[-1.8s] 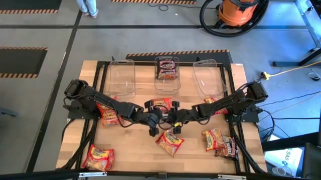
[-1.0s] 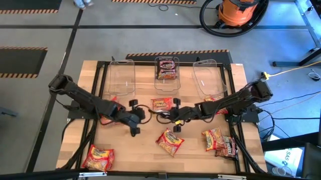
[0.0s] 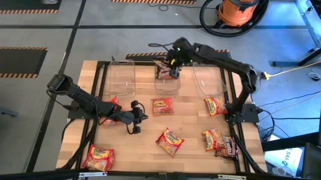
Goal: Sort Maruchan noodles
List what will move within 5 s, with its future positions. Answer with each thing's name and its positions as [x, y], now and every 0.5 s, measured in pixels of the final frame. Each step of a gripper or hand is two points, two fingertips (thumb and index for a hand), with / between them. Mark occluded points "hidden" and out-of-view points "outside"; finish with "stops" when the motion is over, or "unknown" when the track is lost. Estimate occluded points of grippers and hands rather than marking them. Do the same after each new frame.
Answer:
dark noodle packet: [163, 66] [164, 72] [166, 76] [166, 78] [166, 79] [167, 84] [167, 85] stops
operator's hand: outside [183, 179]/[185, 176] [181, 178]/[183, 174] [179, 176]/[181, 171] [181, 175]/[182, 169] [182, 176]/[183, 171] outside outside outside outside outside
robot's left gripper: [148, 117]/[148, 118] [149, 115]/[149, 116] [149, 115]/[149, 116] [149, 115]/[149, 116] [149, 116]/[149, 117] [149, 116]/[149, 117] [149, 116]/[149, 117] [154, 108]/[154, 109] [152, 102]/[152, 103] stops
robot's right gripper: [166, 67]/[167, 64] [167, 75]/[167, 73] [169, 81]/[169, 79] [167, 80]/[167, 78] [169, 78]/[169, 73] [169, 74]/[169, 68] [167, 84]/[166, 78] [170, 82]/[170, 77] [166, 84]/[167, 77] [164, 91]/[168, 84] [168, 87]/[169, 84]

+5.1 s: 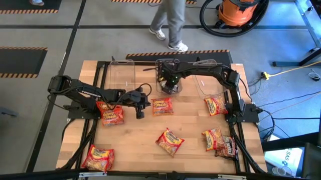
dark noodle packet: [169, 87] [169, 87] [168, 87] [168, 88] [169, 88] [169, 87] [168, 85] [167, 85] [169, 99] [167, 111] [165, 116]
robot's left gripper: [151, 104]/[151, 105] [151, 104]/[151, 105] [151, 104]/[151, 105] [151, 105]/[151, 106] [151, 106]/[151, 107] [151, 106]/[151, 107] [151, 105]/[151, 106] [151, 105]/[151, 106] [155, 106]/[155, 108] [156, 114]/[156, 123] [163, 116]/[163, 125]
robot's right gripper: [168, 86]/[169, 85] [168, 82]/[168, 82] [171, 84]/[172, 82] [166, 88]/[173, 81] [167, 90]/[174, 84] [168, 89]/[171, 86] [168, 87]/[168, 87] [168, 83]/[168, 83] [173, 91]/[173, 91] [172, 114]/[172, 114] [168, 116]/[168, 116]

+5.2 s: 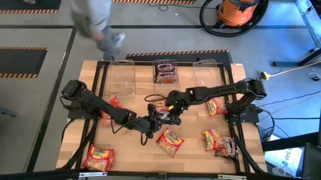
dark noodle packet: [165, 116] [164, 116] [164, 116] [163, 117] [162, 118] [162, 116] [161, 112] [161, 109] [164, 78] [164, 79] [165, 82]
robot's left gripper: [164, 114]/[163, 123] [163, 116]/[163, 121] [157, 121]/[157, 122] [156, 120]/[156, 121] [156, 120]/[157, 121] [158, 122]/[158, 123] [155, 122]/[156, 127] [144, 117]/[145, 122] [145, 121]/[146, 125] stops
robot's right gripper: [167, 117]/[167, 117] [166, 117]/[166, 115] [174, 116]/[174, 107] [165, 119]/[165, 110] [160, 125]/[160, 113] [160, 123]/[160, 116] [160, 121]/[160, 118] [162, 110]/[163, 107] [167, 81]/[168, 79] [168, 81]/[168, 78] [167, 85]/[167, 83]

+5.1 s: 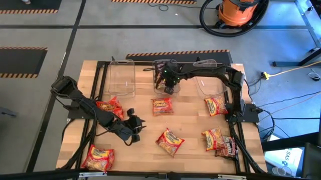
dark noodle packet: [226, 147] [226, 147] [226, 147] [226, 147] [226, 147] [226, 147] [226, 148] [226, 148] [225, 148] [212, 148] [198, 148]
orange and yellow noodle packet: [214, 139] [214, 139] [214, 139] [214, 139] [213, 139] [213, 139] [210, 137] [203, 130] [200, 127] [199, 126] [197, 125]
robot's left gripper: [146, 122]/[147, 126] [146, 122]/[147, 126] [146, 122]/[147, 127] [146, 122]/[147, 126] [149, 124]/[150, 128] [152, 130]/[153, 134] [152, 131]/[153, 135] [152, 131]/[153, 135] [152, 131]/[153, 135] [158, 134]/[158, 139] [180, 148]/[180, 153]
robot's right gripper: [166, 85]/[167, 83] [165, 82]/[167, 76] [164, 77]/[167, 71] [170, 86]/[172, 79] [188, 133]/[189, 126] [214, 147]/[217, 141] [201, 137]/[205, 131] [211, 150]/[215, 144] [227, 151]/[231, 144] [207, 153]/[210, 146] [197, 154]/[199, 147]

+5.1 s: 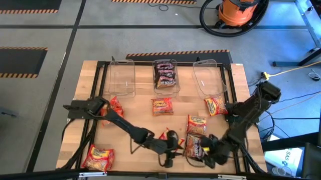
dark noodle packet: [195, 147] [195, 148] [194, 148] [194, 148] [194, 147] [193, 147] [191, 148] [187, 140] [176, 112] [165, 81] [165, 82]
robot's left gripper: [183, 150]/[183, 154] [189, 146]/[189, 150] [186, 144]/[186, 148] [185, 143]/[185, 147] [185, 144]/[186, 148] [187, 144]/[187, 149] [186, 146]/[186, 150] [173, 147]/[172, 152] [152, 129]/[152, 133] [147, 120]/[147, 124] [147, 120]/[147, 124]
robot's right gripper: [200, 158]/[201, 151] [203, 154]/[206, 149] [201, 154]/[205, 148] [194, 152]/[198, 147] [191, 151]/[194, 145] [187, 151]/[190, 144] [188, 149]/[189, 147] [186, 148]/[186, 145] [174, 116]/[174, 112] [167, 80]/[168, 76] [167, 82]/[167, 78]

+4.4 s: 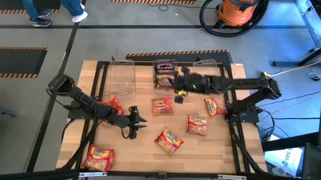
robot's right gripper: [168, 84]/[169, 80] [167, 80]/[166, 76] [167, 87]/[167, 84] [167, 89]/[167, 84] [170, 88]/[169, 80] [174, 91]/[173, 83] [174, 92]/[174, 87] [173, 89]/[173, 86] [174, 90]/[174, 88] [174, 80]/[174, 80] [175, 87]/[176, 83]

